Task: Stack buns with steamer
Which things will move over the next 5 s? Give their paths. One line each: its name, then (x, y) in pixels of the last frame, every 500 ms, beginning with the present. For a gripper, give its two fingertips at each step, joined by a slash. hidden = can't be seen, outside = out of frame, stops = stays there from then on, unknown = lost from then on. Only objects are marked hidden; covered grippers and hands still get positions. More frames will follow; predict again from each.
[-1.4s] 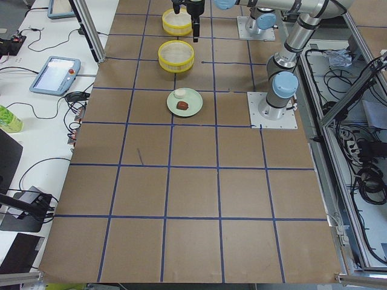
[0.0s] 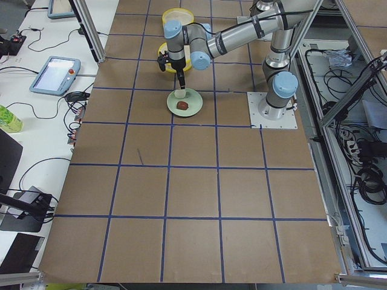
white bun: (180, 94) (180, 94) (179, 94) (179, 86) (179, 72) (180, 58) (179, 53) (178, 57) hidden hidden hidden
right gripper: (183, 89)/(182, 84) (184, 97)/(181, 92) (182, 95)/(181, 91) (181, 87)/(180, 83) (181, 73)/(181, 69) (181, 59)/(181, 55) (180, 58)/(180, 54) (179, 68)/(179, 63) (180, 82)/(180, 77) (181, 99)/(181, 94) (182, 106)/(181, 102)

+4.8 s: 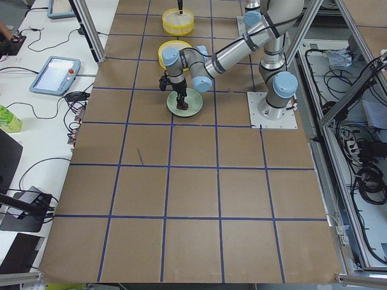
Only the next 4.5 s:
brown bun: (182, 106) (181, 104) (180, 88) (180, 64) (179, 43) (179, 40) (178, 52) (180, 43) stops
yellow steamer basket: (178, 22) (179, 20) (177, 23) (175, 28) (173, 35) (175, 46) stops
right gripper: (182, 108)/(181, 103) (181, 105)/(181, 101) (180, 89)/(180, 85) (180, 65)/(180, 61) (179, 44)/(179, 41) (179, 40)/(179, 36) (178, 44)/(176, 41) (177, 44)/(176, 41) (181, 44)/(180, 40) (186, 43)/(185, 39)
left gripper: (181, 14)/(181, 10) (180, 12)/(180, 9) (178, 14)/(178, 12) (176, 19)/(176, 17) (174, 26)/(174, 23) (177, 35)/(177, 32) (177, 37)/(177, 33) (177, 33)/(177, 29) outside outside

